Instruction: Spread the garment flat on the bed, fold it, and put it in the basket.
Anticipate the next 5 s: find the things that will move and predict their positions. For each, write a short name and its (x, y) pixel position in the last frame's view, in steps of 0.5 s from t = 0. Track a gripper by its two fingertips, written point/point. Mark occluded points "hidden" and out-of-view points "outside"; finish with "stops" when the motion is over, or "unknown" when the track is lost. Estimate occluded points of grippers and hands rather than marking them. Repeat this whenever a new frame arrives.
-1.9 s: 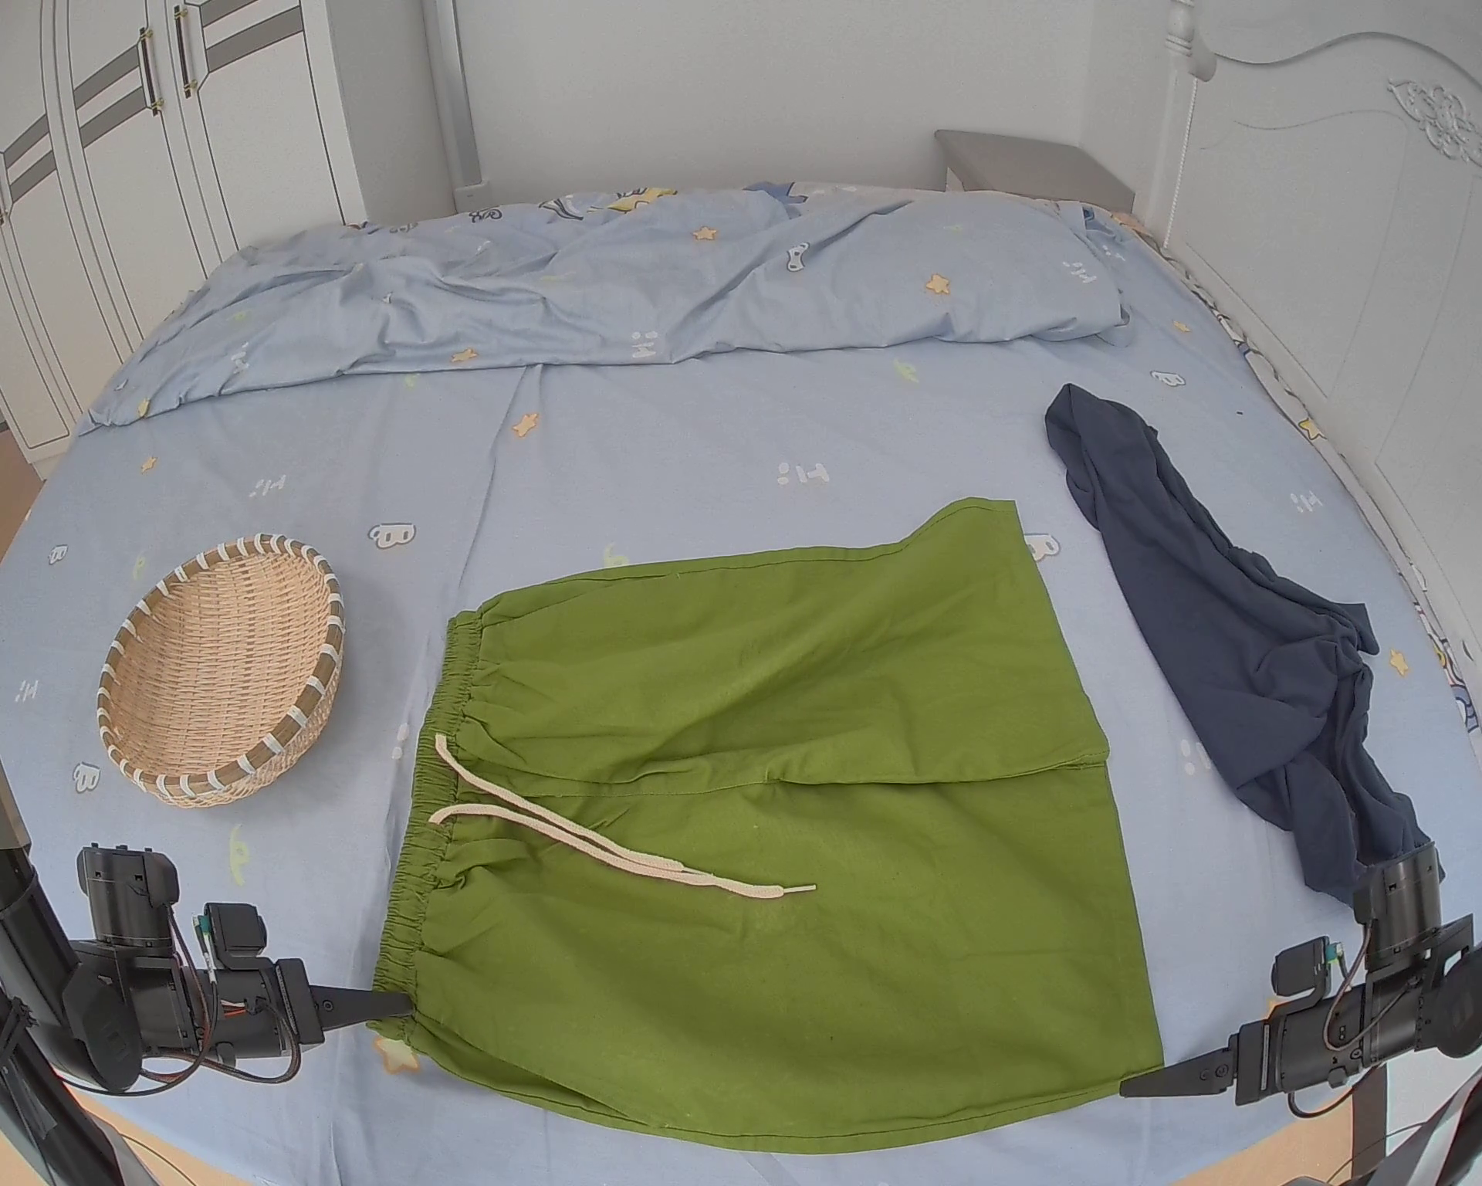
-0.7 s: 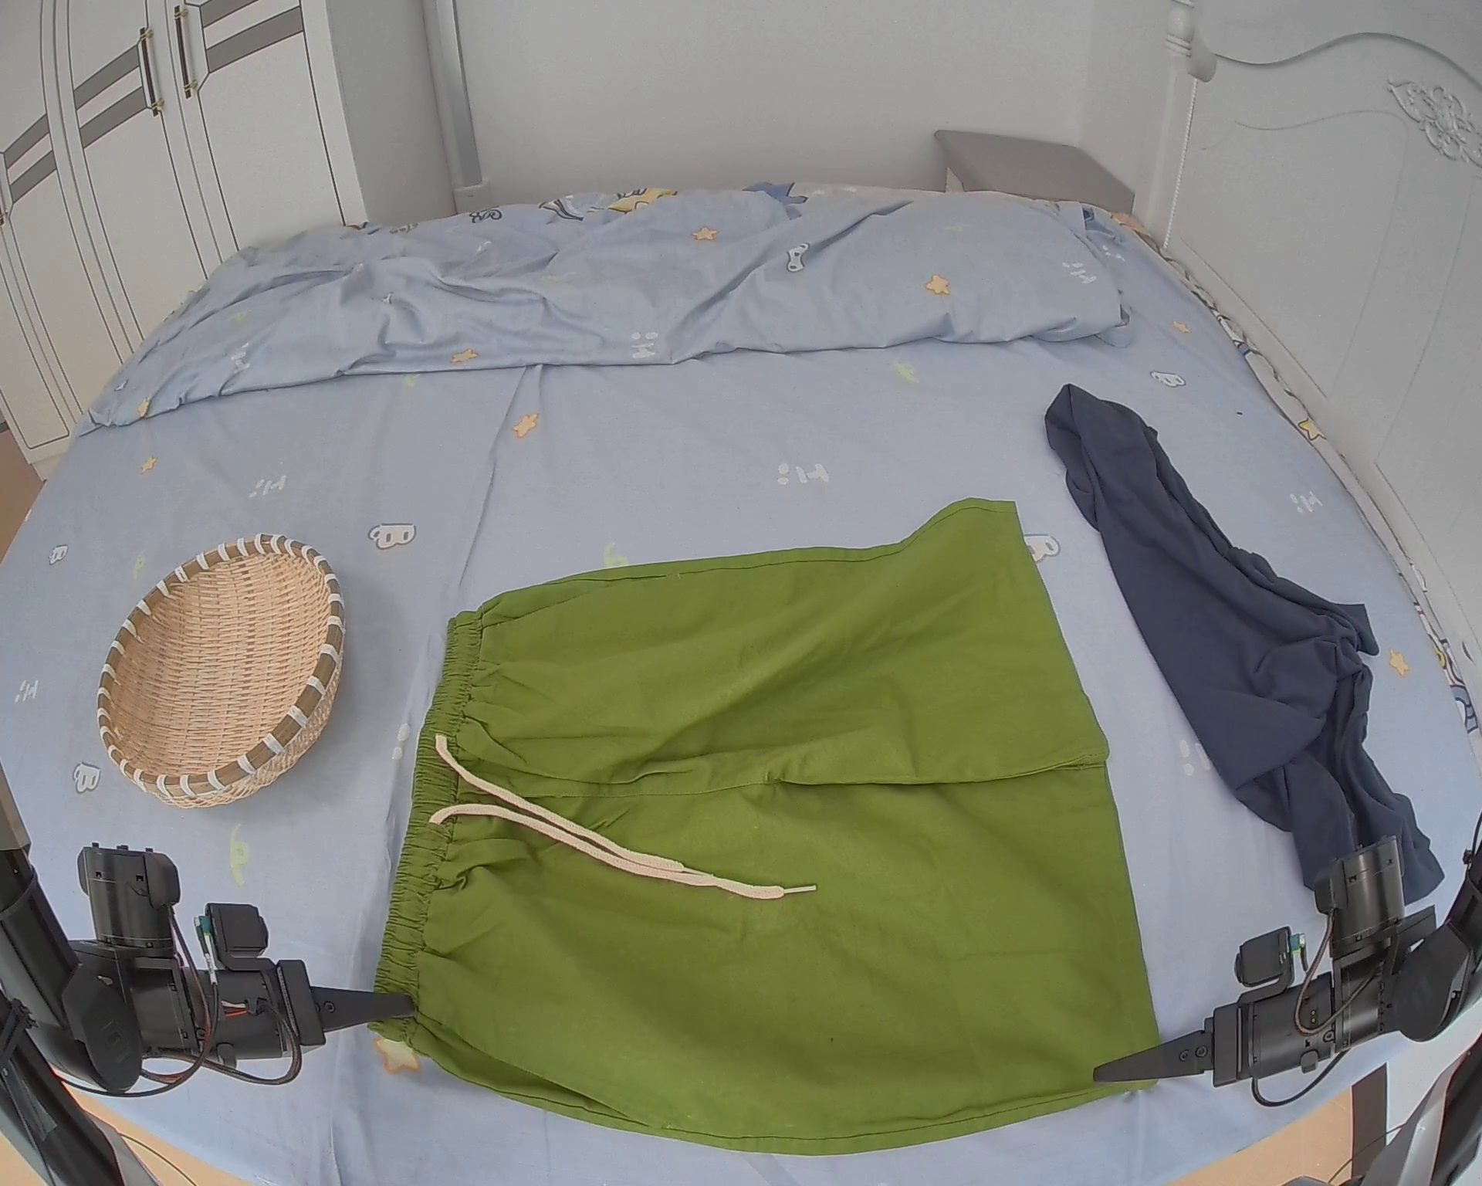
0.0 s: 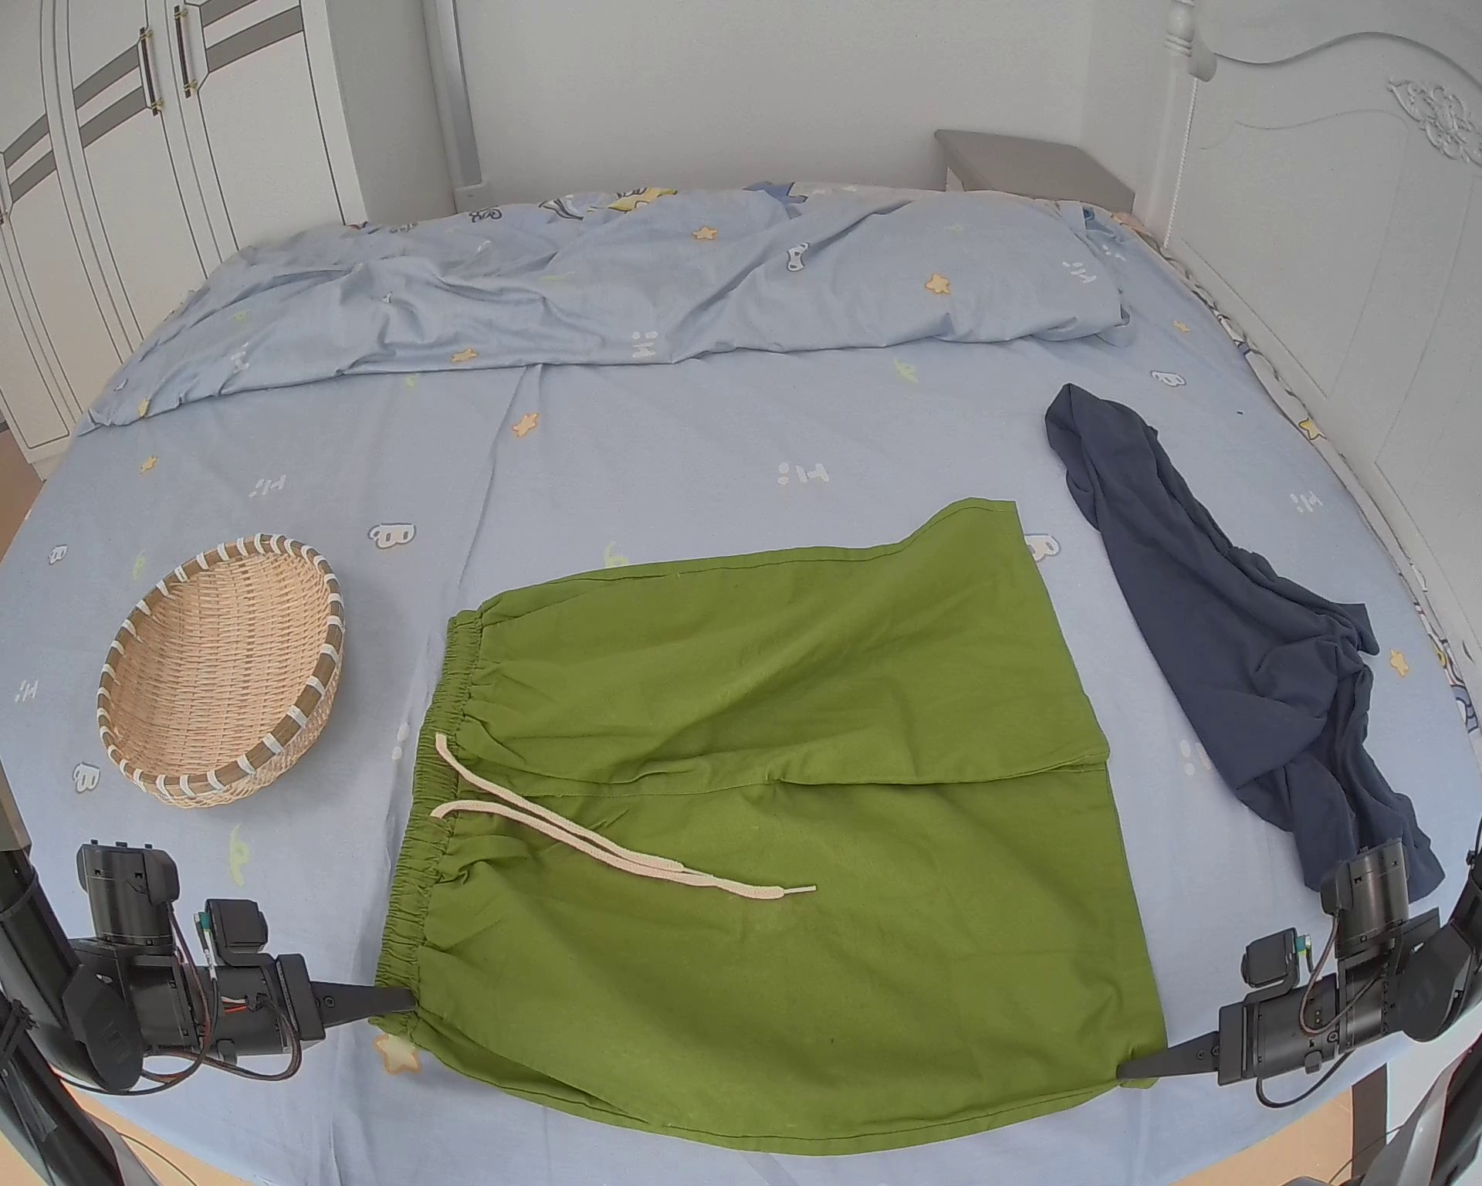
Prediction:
green shorts: (783, 834) (780, 845) (783, 862) (784, 817) (786, 773) (787, 739) (789, 717) (792, 702) (789, 713) (783, 722) (777, 728)
robot's left gripper: (398, 991)/(402, 989) (388, 984)/(392, 982) (385, 1023)/(389, 1019) (350, 925)/(353, 915) (335, 811)/(338, 797) (339, 773)/(342, 759) (361, 695)/(365, 682) (386, 661)/(390, 648) (401, 670)/(405, 658) (399, 687)/(404, 676) (410, 692)/(415, 681)
robot's right gripper: (1112, 1076)/(1116, 1075) (1118, 1068)/(1121, 1067) (1153, 1016)/(1156, 1016) (1216, 859)/(1217, 861) (1226, 651)/(1227, 656) (1183, 576)/(1185, 581) (1139, 510)/(1142, 516) (1115, 495)/(1118, 501) (1104, 522)/(1108, 527) (1066, 544)/(1070, 549) (1055, 557)/(1063, 565)

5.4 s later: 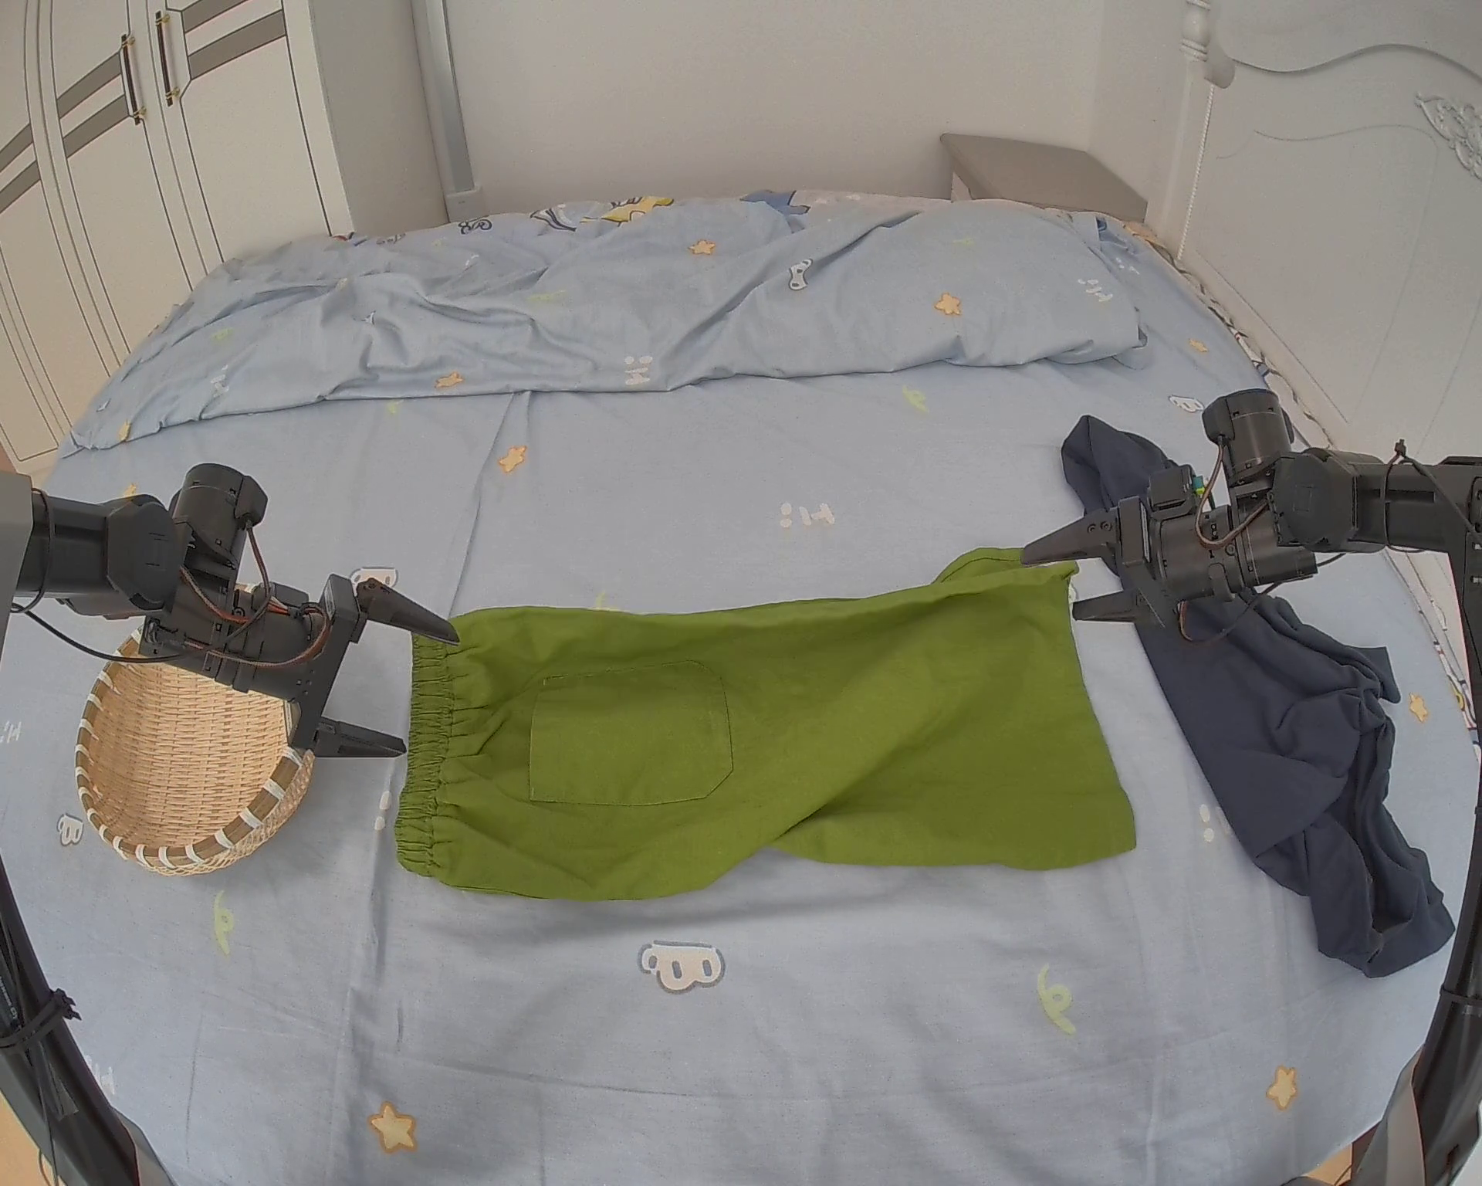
green shorts: (773, 732) (773, 732) (773, 729) (773, 721) (771, 723) (771, 723) (771, 723) (771, 723) (771, 723) (759, 721) (746, 719)
robot's left gripper: (398, 737)/(447, 632) (441, 702)/(496, 592) (516, 625)/(565, 525) (511, 623)/(555, 526) (438, 699)/(472, 592) (392, 777)/(426, 710) (423, 780)/(467, 721) (417, 783)/(471, 729) (436, 796)/(494, 746) (458, 770)/(473, 754) (444, 743)/(452, 734)
robot's right gripper: (1020, 563)/(1069, 613) (1041, 606)/(1088, 660) (1059, 613)/(1104, 667) (1077, 620)/(1120, 673) (1075, 632)/(1119, 684) (1102, 693)/(1141, 738) (1112, 699)/(1148, 740) (1107, 705)/(1143, 745) (1101, 711)/(1137, 749) (1104, 708)/(1140, 746) (1117, 692)/(1153, 733)

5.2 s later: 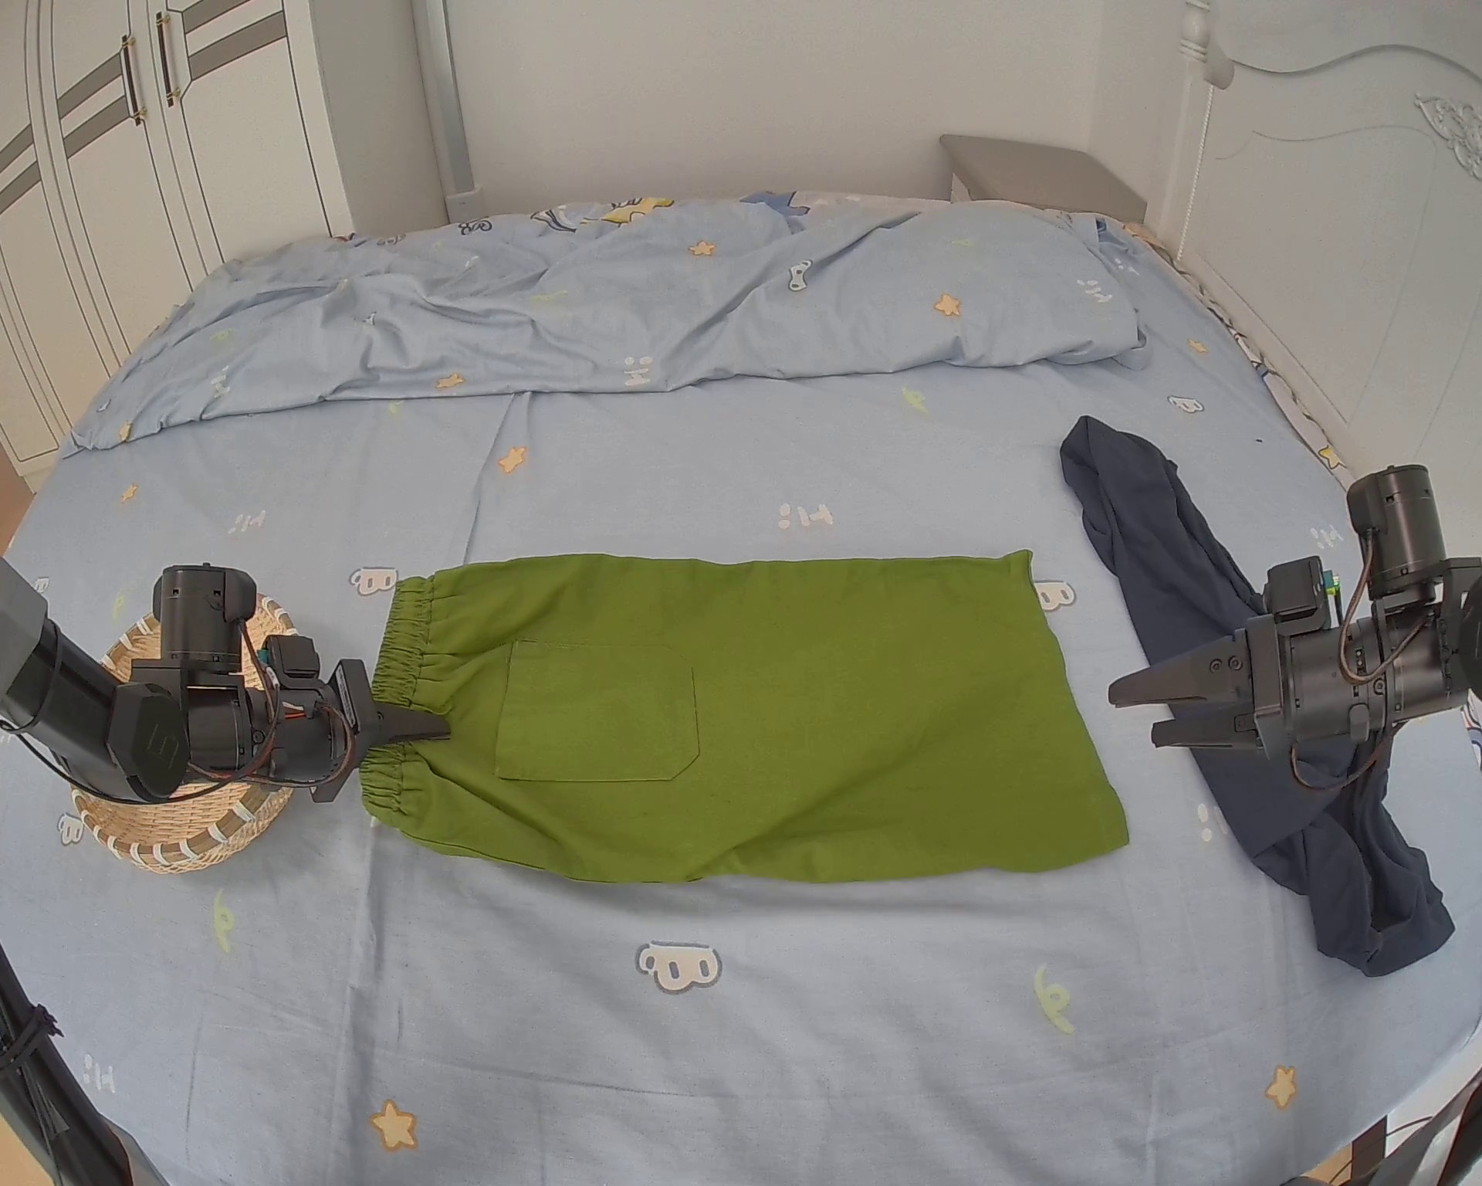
green shorts: (741, 718) (725, 716) (722, 716) (720, 716) (720, 718) (720, 718) (727, 725) (744, 771) (749, 906) (747, 976) (714, 990)
robot's left gripper: (428, 728)/(436, 719) (407, 708)/(415, 698) (405, 706)/(412, 697) (405, 707)/(412, 697) (405, 707)/(412, 697) (405, 708)/(413, 698) (406, 710)/(413, 700) (396, 765)/(405, 755) (381, 914)/(391, 906) (373, 1003)/(383, 998) (349, 988)/(359, 983)
robot's right gripper: (1106, 698)/(1147, 736) (1061, 706)/(1110, 737) (1028, 683)/(1078, 712) (985, 714)/(1037, 738) (964, 734)/(1012, 761) (1006, 734)/(1023, 749) (1028, 732)/(1032, 735) (1093, 719)/(1096, 724) (1121, 877)/(1123, 881) (1114, 978)/(1116, 980) (1121, 937)/(1147, 965)

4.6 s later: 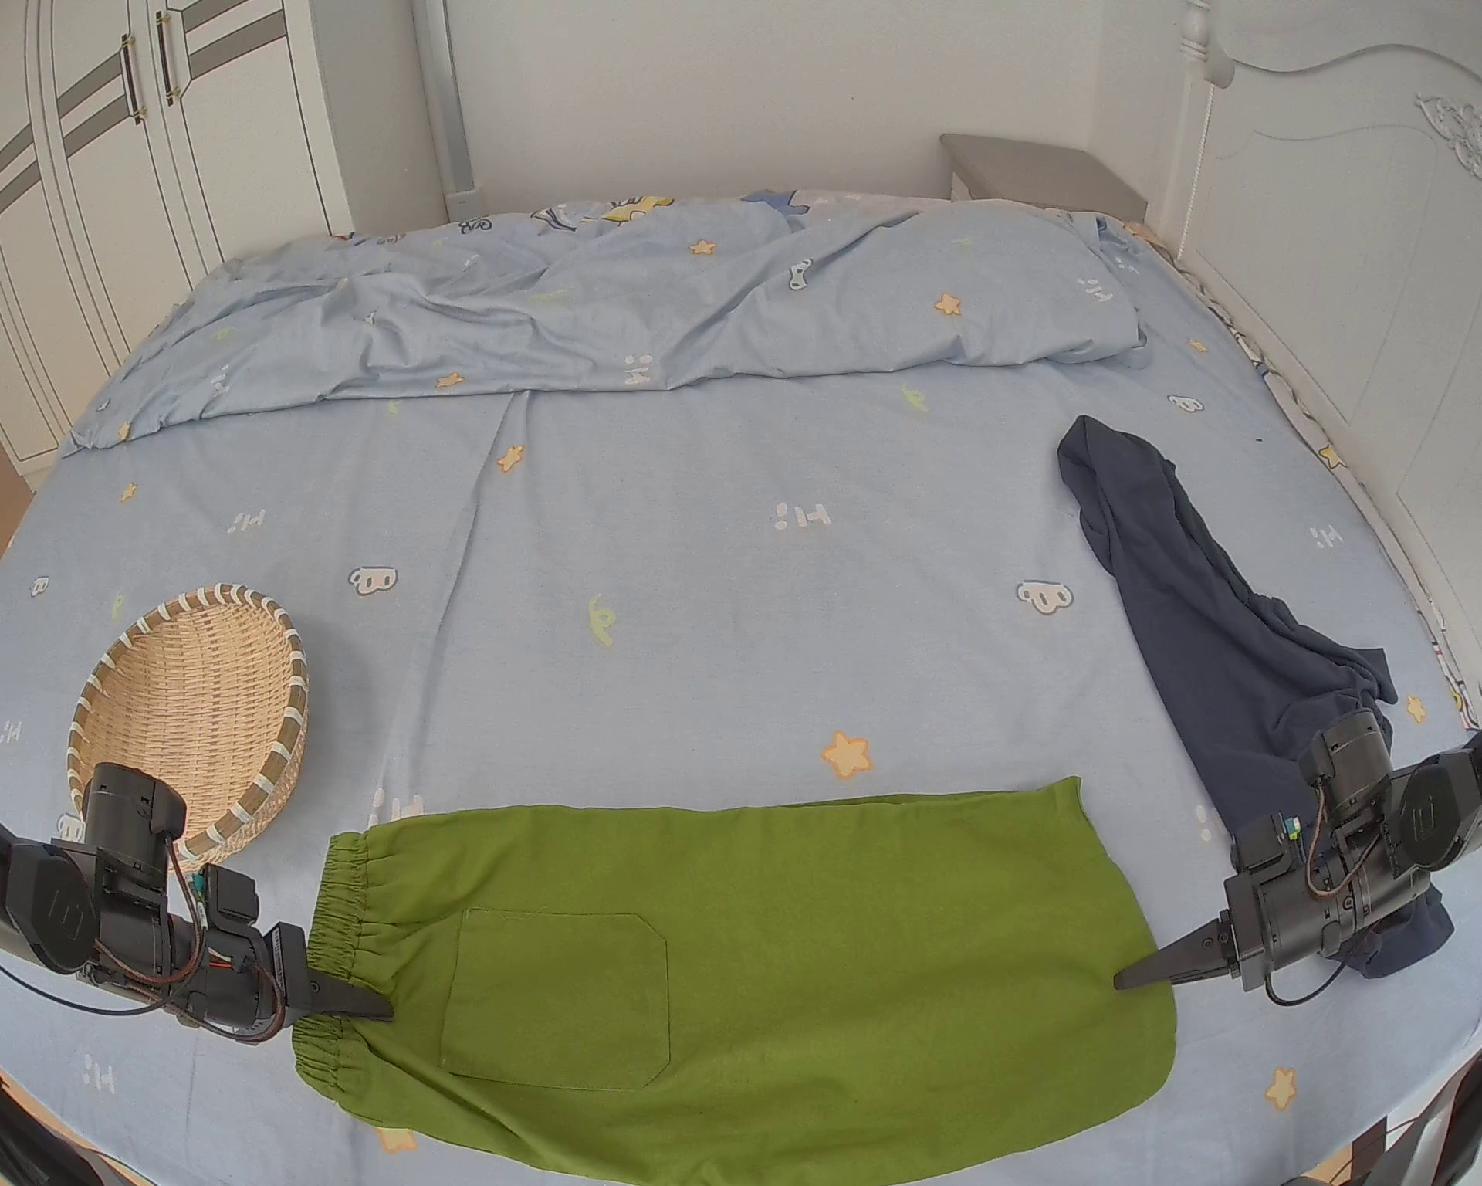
green shorts: (746, 987) (706, 991) (677, 983) (647, 975) (675, 964) (739, 961) (788, 980) (802, 993) (797, 998) stops
robot's left gripper: (371, 1005)/(381, 999) (333, 977)/(343, 972) (219, 921)/(231, 920) (267, 869)/(283, 870) (422, 868)/(446, 868) (642, 946)/(673, 952) (839, 1006)/(871, 1012) (867, 984)/(1048, 993) (815, 907)/(985, 872) (511, 929)/(589, 885) (563, 978)/(642, 951)
robot's right gripper: (1113, 982)/(1116, 985) (1136, 905)/(1160, 935) (1194, 771)/(1205, 807) (1213, 758)/(1219, 792) (1202, 781)/(1217, 805) (1192, 794)/(1210, 814) (1192, 793)/(1211, 812) (1192, 793)/(1211, 813) (1193, 793)/(1212, 813) (1239, 774)/(1239, 793) (1269, 771)/(1256, 784)

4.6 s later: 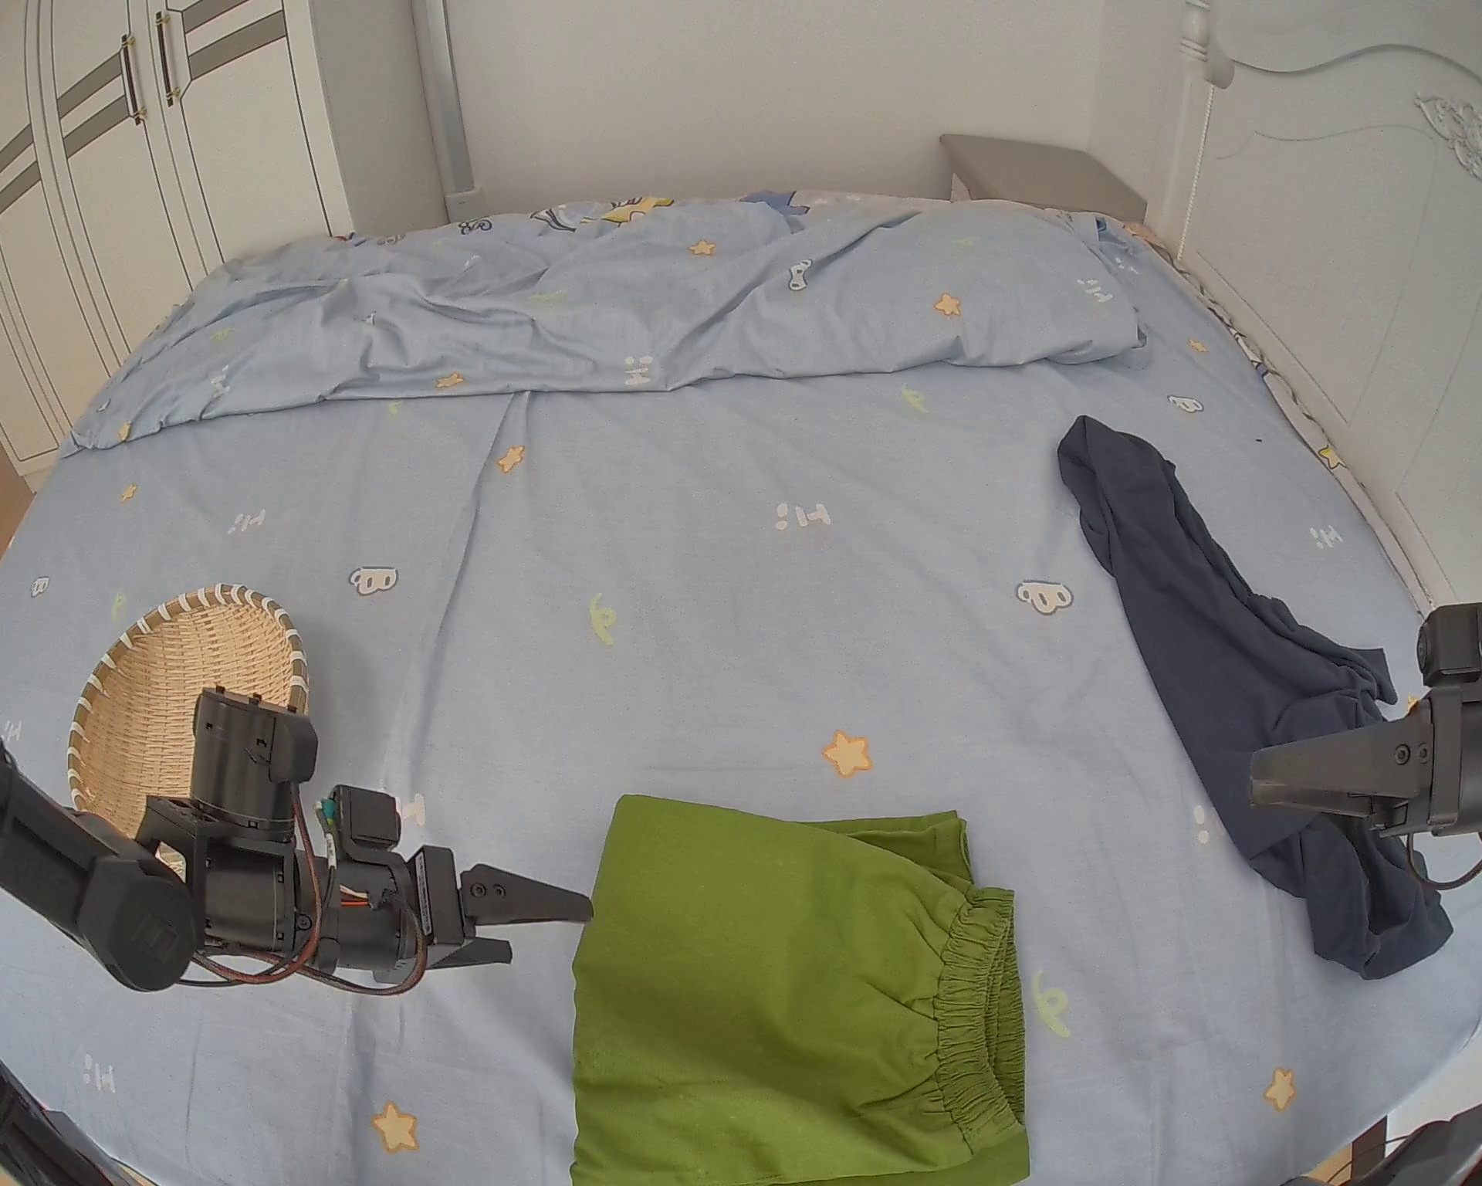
green shorts: (790, 1005) (790, 1005) (790, 1005) (777, 997) (756, 983) (725, 956) (678, 912) (640, 884) (620, 871) (626, 870) (637, 828)
robot's left gripper: (505, 939)/(580, 899) (584, 987)/(664, 965) (641, 1030)/(727, 1021) (671, 1025)/(755, 1009) (703, 1028)/(711, 1027) (621, 972)/(627, 968) (601, 906)/(607, 901) (549, 867)/(555, 862) (545, 852)/(552, 847) (555, 859)/(562, 855) (618, 833)/(627, 834)

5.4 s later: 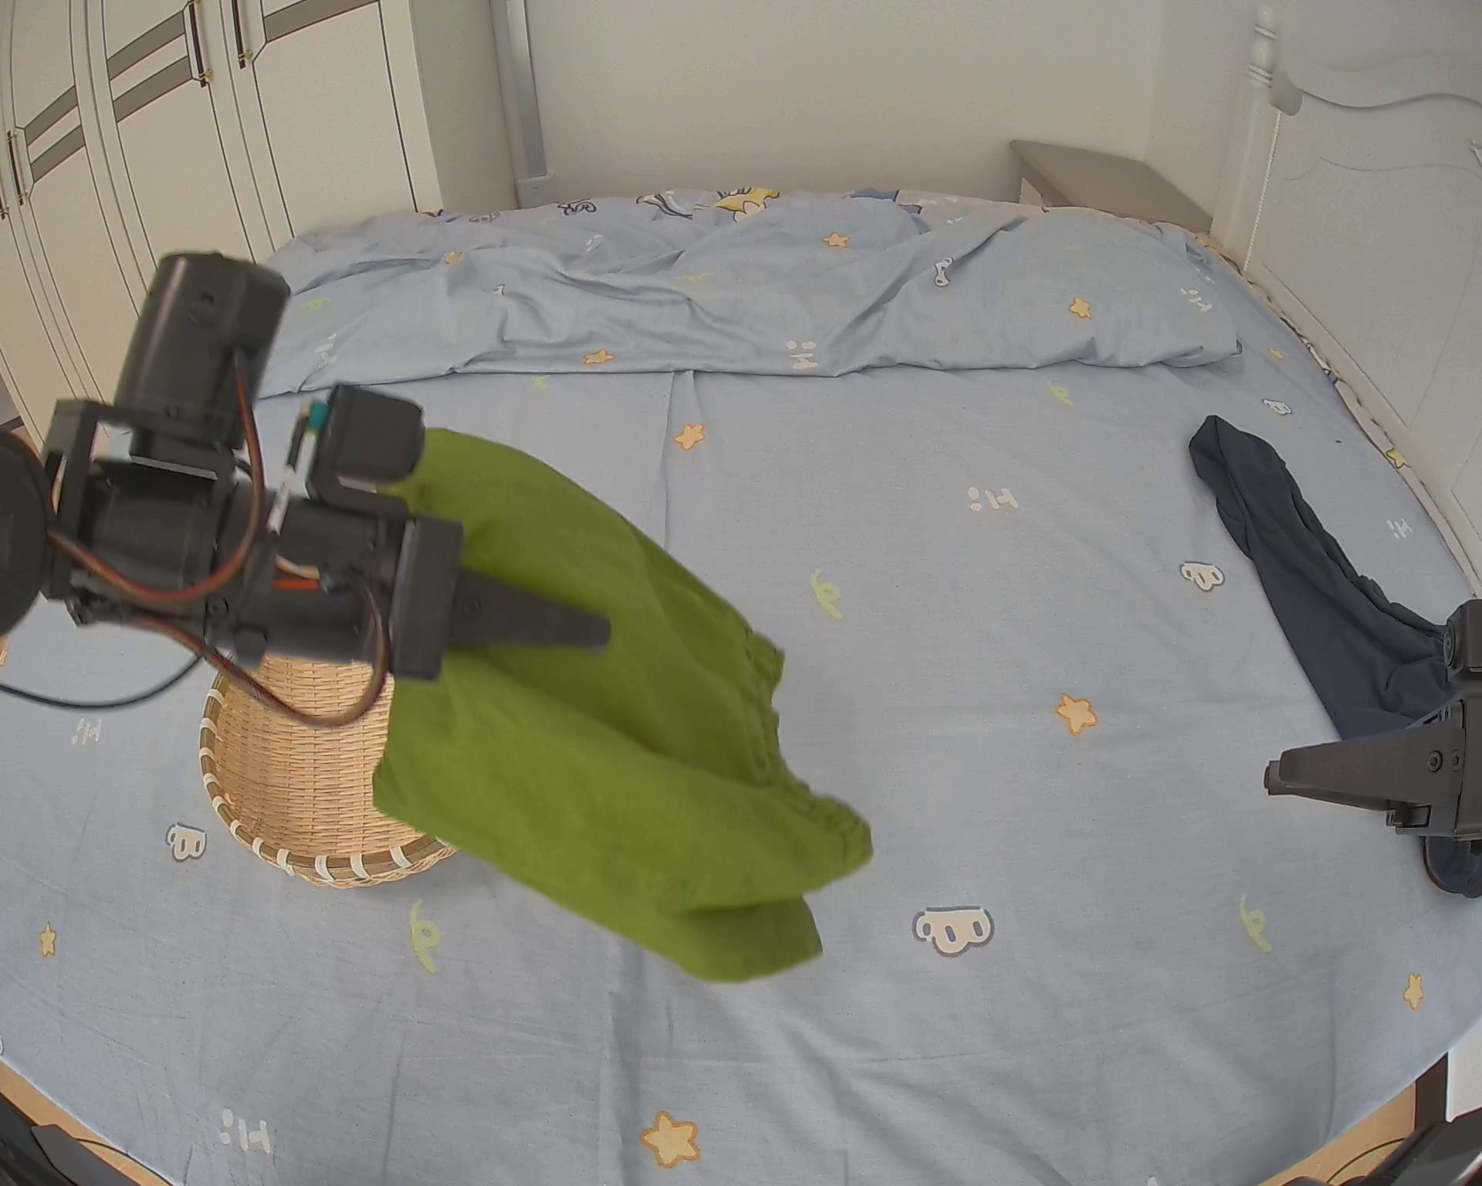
green shorts: (600, 704) (408, 449) (403, 679) (387, 695) stops
robot's left gripper: (589, 607)/(597, 608) (354, 317)/(359, 314) (323, 663)/(327, 660) (294, 726)/(299, 722) (311, 755)/(317, 751) (268, 763)/(347, 724) (158, 690)/(248, 647) (42, 793)/(118, 775) (72, 983)/(162, 1024) (34, 980)/(134, 1013) (70, 993)/(173, 1050)
robot's right gripper: (1278, 771)/(1262, 779) (1282, 768)/(1266, 776) (1291, 783)/(1267, 783) (1293, 815)/(1261, 802) (1291, 817)/(1260, 804) (1292, 815)/(1261, 802) (1324, 825)/(1286, 800) (1457, 1055)/(1419, 938) outside/(1371, 1096) outside/(1329, 1152) (1347, 1094)/(1411, 1005)

